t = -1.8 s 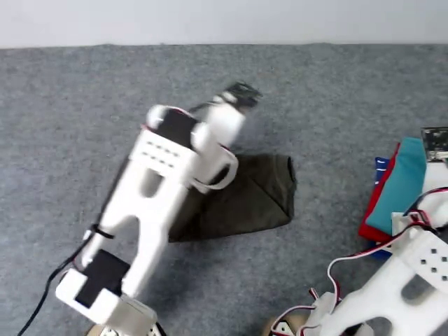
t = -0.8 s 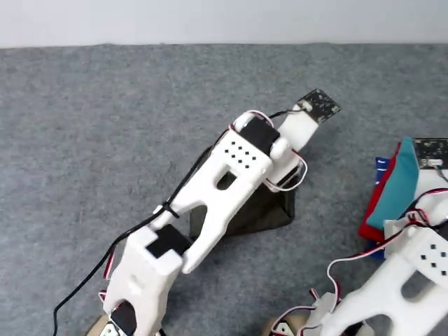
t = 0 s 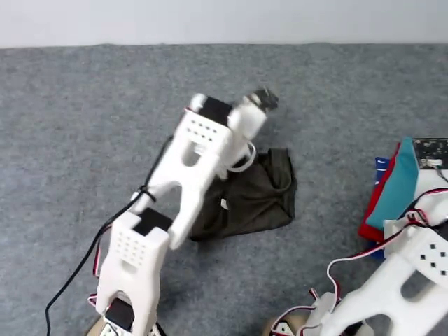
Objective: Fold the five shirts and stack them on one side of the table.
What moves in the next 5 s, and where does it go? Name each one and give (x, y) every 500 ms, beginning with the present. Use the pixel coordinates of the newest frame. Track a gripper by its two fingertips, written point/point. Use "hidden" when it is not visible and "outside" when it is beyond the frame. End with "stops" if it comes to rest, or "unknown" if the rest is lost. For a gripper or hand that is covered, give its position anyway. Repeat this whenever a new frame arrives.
dark olive green shirt: (244, 193) (246, 195) (253, 200) (253, 200) (253, 200) (253, 200) (253, 200) (250, 198) (247, 196) (244, 196) (242, 196)
left gripper: (228, 171)/(239, 162) (262, 206)/(269, 204) (288, 216)/(293, 218) (243, 178)/(249, 174) (227, 167)/(235, 161) (204, 160)/(210, 154) (214, 153)/(221, 149) (220, 155)/(226, 151) (222, 159)/(228, 155) (217, 178)/(221, 174) (205, 206)/(210, 202)
right gripper: (419, 220)/(426, 223) (419, 220)/(426, 223) (419, 220)/(426, 223) (416, 219)/(422, 222) (397, 216)/(404, 217) (392, 216)/(399, 217) stops

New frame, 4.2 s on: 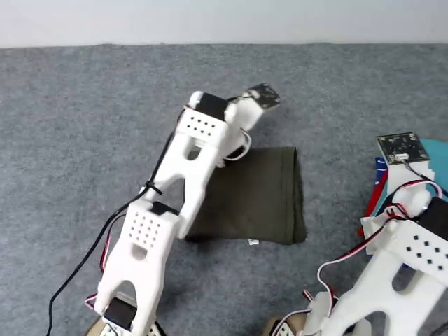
left gripper: (223, 161)/(228, 157) (212, 189)/(217, 185) (201, 217)/(206, 213) (211, 181)/(216, 177) (194, 176)/(199, 172) (137, 158)/(143, 154) (70, 174)/(77, 169) (3, 227)/(11, 223) (0, 236)/(6, 233) stops
right gripper: (392, 216)/(399, 217) (392, 216)/(399, 217) (392, 216)/(399, 217) (392, 216)/(399, 217) (392, 216)/(399, 217) (381, 211)/(389, 211) (350, 203)/(358, 203) (296, 197)/(306, 194) (284, 200)/(295, 196) (287, 198)/(298, 194) (295, 196)/(306, 191)

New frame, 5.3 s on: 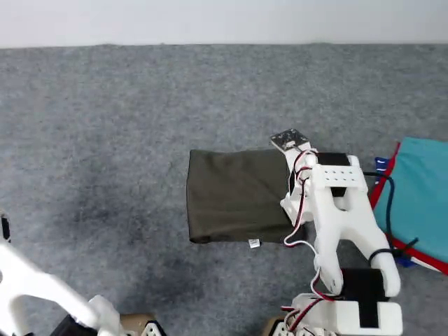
dark olive green shirt: (248, 196) (247, 196) (247, 197) (255, 198) (276, 200) (288, 198) (287, 192) (286, 185) stops
left gripper: (0, 239)/(6, 235) (1, 240)/(7, 236) (2, 241)/(9, 237) (3, 242)/(11, 238) (4, 243)/(12, 239) (11, 248)/(19, 244) (28, 257)/(35, 254) (45, 267)/(52, 265) stops
right gripper: (299, 195)/(310, 189) (289, 189)/(298, 185) (280, 183)/(286, 180) (284, 179)/(289, 177) (310, 178)/(315, 175) (322, 173)/(328, 168) (313, 161)/(323, 156) (305, 150)/(318, 143) (297, 157)/(315, 158) (289, 164)/(311, 173) (291, 168)/(309, 176)

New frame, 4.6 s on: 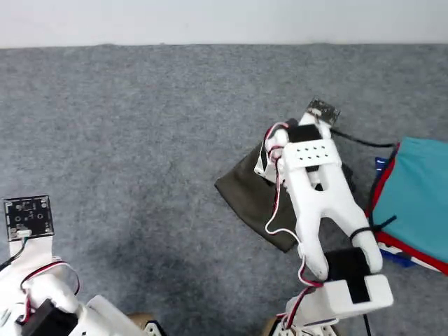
dark olive green shirt: (286, 185) (288, 184) (290, 184) (293, 183) (353, 166) (401, 177) (421, 193) stops
right gripper: (288, 166)/(311, 176) (292, 168)/(309, 176) (296, 170)/(307, 175) (300, 172)/(305, 174) (361, 163)/(367, 164) (410, 175)/(416, 178) (434, 192)/(441, 198) (417, 199)/(427, 205) (380, 205)/(392, 207) (369, 207)/(378, 207) (367, 206)/(374, 206)

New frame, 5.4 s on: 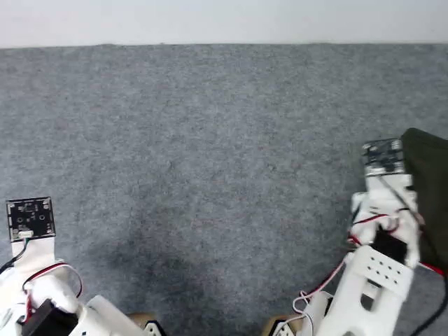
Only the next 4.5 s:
left gripper: (48, 269)/(55, 266) (48, 269)/(55, 266) (48, 269)/(55, 266) (48, 269)/(55, 266) (50, 267)/(57, 265) (73, 259)/(80, 257) (113, 238)/(120, 237) (136, 227)/(144, 225) (138, 233)/(146, 231) (132, 235)/(140, 233)
right gripper: (375, 199)/(384, 199) (382, 196)/(390, 197) (399, 195)/(406, 197) (423, 197)/(429, 200) (411, 208)/(417, 211) (374, 230)/(380, 233) (344, 244)/(350, 245) (317, 246)/(324, 247) stops

